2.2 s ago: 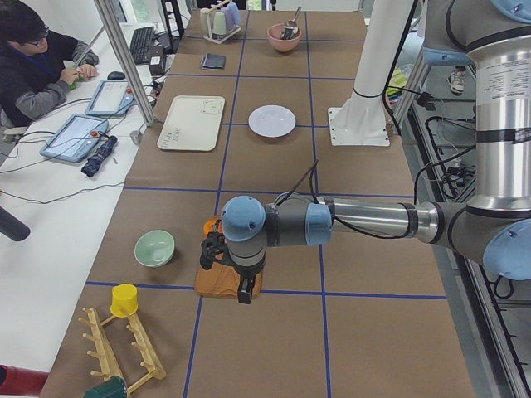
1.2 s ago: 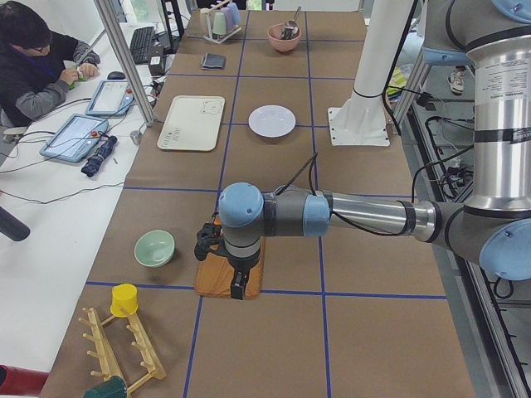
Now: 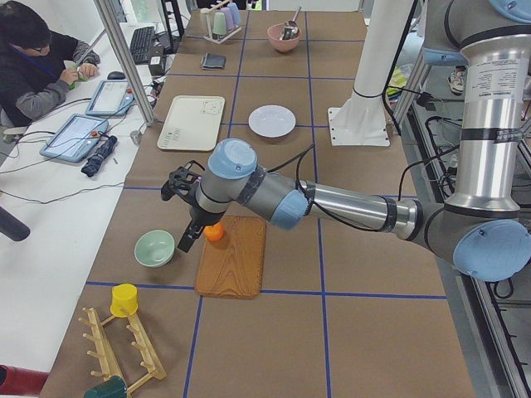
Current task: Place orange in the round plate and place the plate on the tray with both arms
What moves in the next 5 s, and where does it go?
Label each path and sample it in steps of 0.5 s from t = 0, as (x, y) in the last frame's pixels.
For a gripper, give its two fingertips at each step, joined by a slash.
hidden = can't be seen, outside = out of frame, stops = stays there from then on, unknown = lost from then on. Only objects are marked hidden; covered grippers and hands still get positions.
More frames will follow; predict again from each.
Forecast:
orange: (214, 231) (214, 231) (214, 231) (214, 231) (214, 231) (214, 229) (214, 227) (212, 205) (220, 172) (240, 142) (260, 112)
robot's left gripper: (184, 249)/(202, 224) (195, 236)/(207, 211) (212, 232)/(220, 209) (208, 235)/(216, 214) (205, 235)/(213, 215) (209, 238)/(217, 219) (211, 239)/(219, 221) (210, 218)/(217, 203) (213, 168)/(217, 154) (236, 132)/(236, 120) (262, 122)/(259, 110)
robot's right gripper: (253, 10)/(249, 5) (250, 29)/(249, 23) (254, 49)/(255, 41) (259, 60)/(259, 51) (260, 62)/(260, 53) (261, 64)/(261, 55) (262, 65)/(261, 56) (261, 65)/(260, 56) (258, 68)/(258, 62) (256, 68)/(261, 68) (265, 77)/(272, 82)

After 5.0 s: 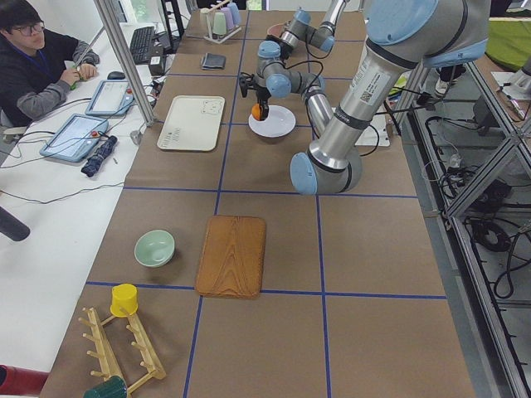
orange: (260, 112) (265, 116) (270, 121) (272, 123) stops
robot's left gripper: (262, 122)/(259, 110) (272, 123)/(269, 113) (273, 127)/(270, 116) (270, 117)/(269, 103) (240, 129)/(244, 114) (186, 185)/(201, 167) (160, 287)/(182, 258) (175, 326)/(194, 292) stops
robot's right gripper: (265, 77)/(271, 82) (275, 83)/(281, 89) (279, 86)/(285, 92) (282, 88)/(288, 94) (289, 93)/(294, 98) (290, 97)/(295, 103) (289, 98)/(294, 104) (284, 101)/(289, 106) (279, 108)/(285, 112) (277, 112)/(282, 115) (277, 113)/(282, 116)

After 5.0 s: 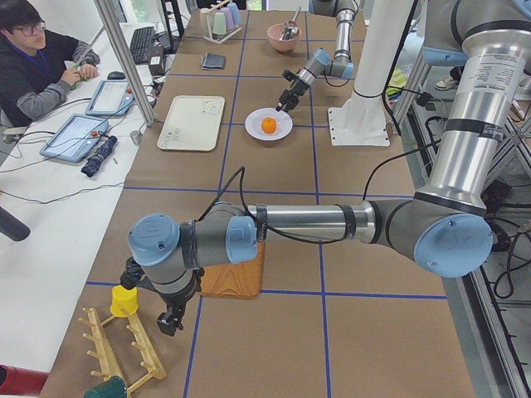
orange: (269, 125) (269, 125) (267, 126) (265, 127) (263, 128) (256, 124) (244, 112) (221, 111) (196, 110) (181, 114) (182, 116)
round white plate: (269, 124) (269, 124) (267, 124) (265, 125) (263, 125) (259, 118) (250, 106) (227, 106) (203, 106) (188, 110) (189, 114)
robot's left gripper: (179, 327)/(197, 293) (179, 327)/(197, 292) (180, 327)/(197, 293) (181, 328)/(198, 293) (180, 326)/(198, 292) (179, 321)/(197, 287) (178, 318)/(196, 284) (182, 319)/(199, 285) (192, 318)/(208, 284) stops
robot's right gripper: (277, 113)/(282, 116) (276, 114)/(281, 117) (275, 116)/(280, 119) (276, 118)/(278, 119) (273, 114)/(274, 114) (271, 103)/(271, 104) (262, 93)/(262, 94) (238, 91)/(238, 91) (211, 92)/(212, 93) (205, 106)/(205, 106) (204, 109)/(207, 111)

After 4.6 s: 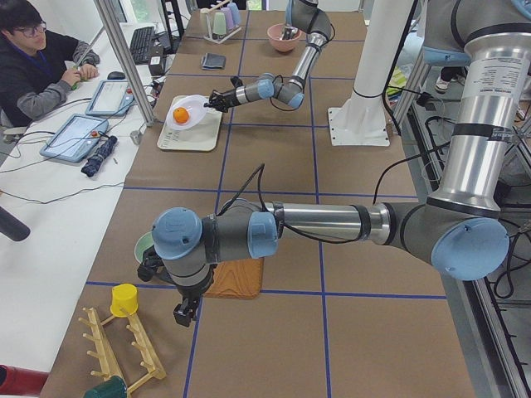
robot's left gripper: (193, 317)/(209, 284) (192, 316)/(208, 283) (195, 316)/(210, 282) (222, 305)/(232, 271) (237, 303)/(246, 270) (240, 299)/(249, 265) (239, 298)/(248, 265) (239, 299)/(248, 266) stops
robot's right gripper: (205, 107)/(205, 108) (204, 108)/(208, 112) (214, 104)/(224, 111) (221, 91)/(232, 93) (224, 66)/(231, 60) (231, 33)/(231, 25) (246, 8)/outside (264, 0)/outside stops

